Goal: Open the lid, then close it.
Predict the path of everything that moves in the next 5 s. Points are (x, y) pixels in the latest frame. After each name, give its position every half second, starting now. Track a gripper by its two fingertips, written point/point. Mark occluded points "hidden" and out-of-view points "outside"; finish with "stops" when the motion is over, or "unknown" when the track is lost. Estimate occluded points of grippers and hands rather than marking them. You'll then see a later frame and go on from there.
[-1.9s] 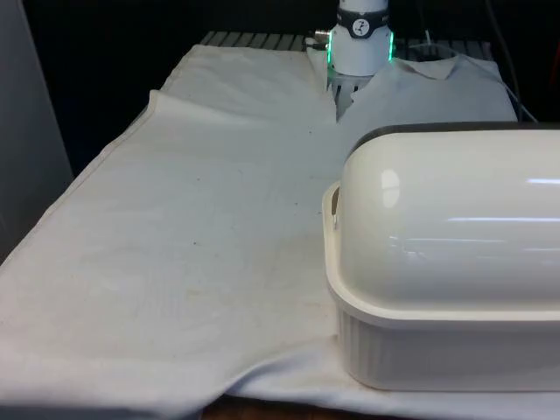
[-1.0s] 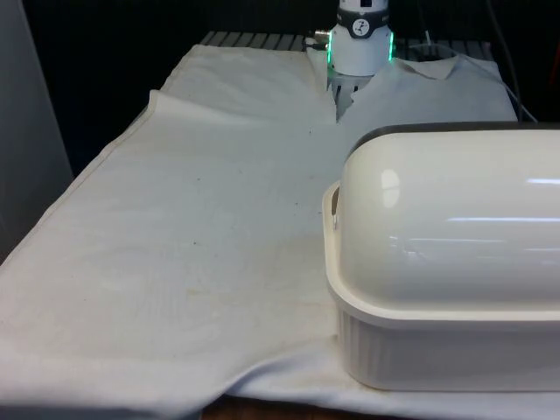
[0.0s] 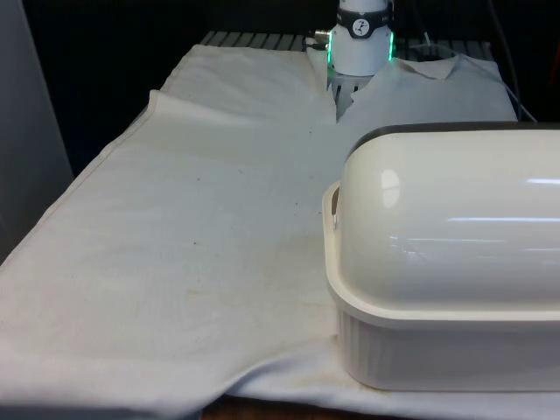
black robot gripper: (386, 22)/(391, 22) (421, 32)/(427, 32) (424, 59)/(431, 59) (421, 87)/(427, 87) (424, 110)/(430, 110) (432, 129)/(438, 129) (439, 148)/(446, 148) (447, 160)/(453, 160) (453, 165)/(459, 165) (458, 159)/(464, 159) (464, 145)/(470, 145)

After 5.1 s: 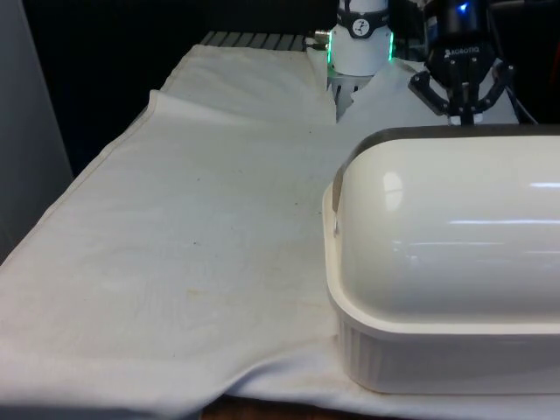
black robot gripper: (466, 142)/(472, 142) (470, 129)/(477, 129) (487, 123)/(494, 123) (507, 119)/(514, 119) (521, 103)/(528, 103) (519, 83)/(526, 83) (511, 44)/(519, 44) (514, 39)/(522, 39) (518, 32)/(526, 32) (528, 20)/(537, 20) (529, 26)/(538, 26)

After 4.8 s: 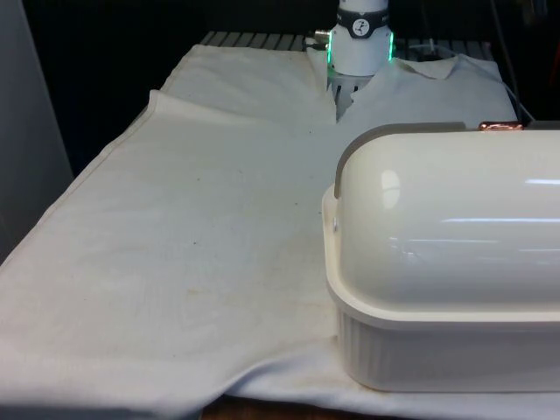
black robot gripper: (530, 20)/(539, 20) (527, 36)/(536, 36) (528, 57)/(538, 57) (533, 87)/(542, 87) (529, 111)/(538, 111) (522, 127)/(530, 127) (514, 128)/(523, 128) (507, 129)/(516, 129) (505, 131)/(514, 131) (499, 124)/(507, 124) (487, 123)/(495, 123)

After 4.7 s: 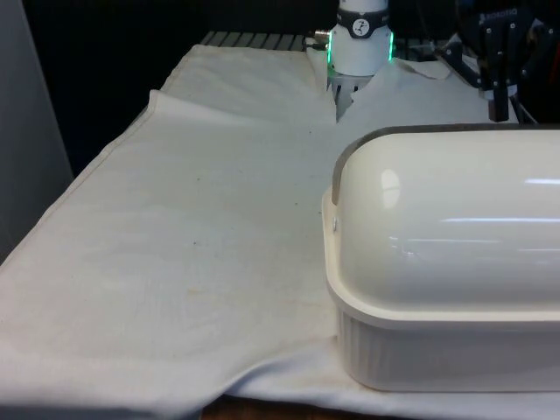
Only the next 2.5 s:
black robot gripper: (495, 120)/(503, 120) (482, 125)/(489, 125) (469, 130)/(476, 130) (456, 136)/(462, 136) (446, 143)/(452, 143) (436, 151)/(442, 151)

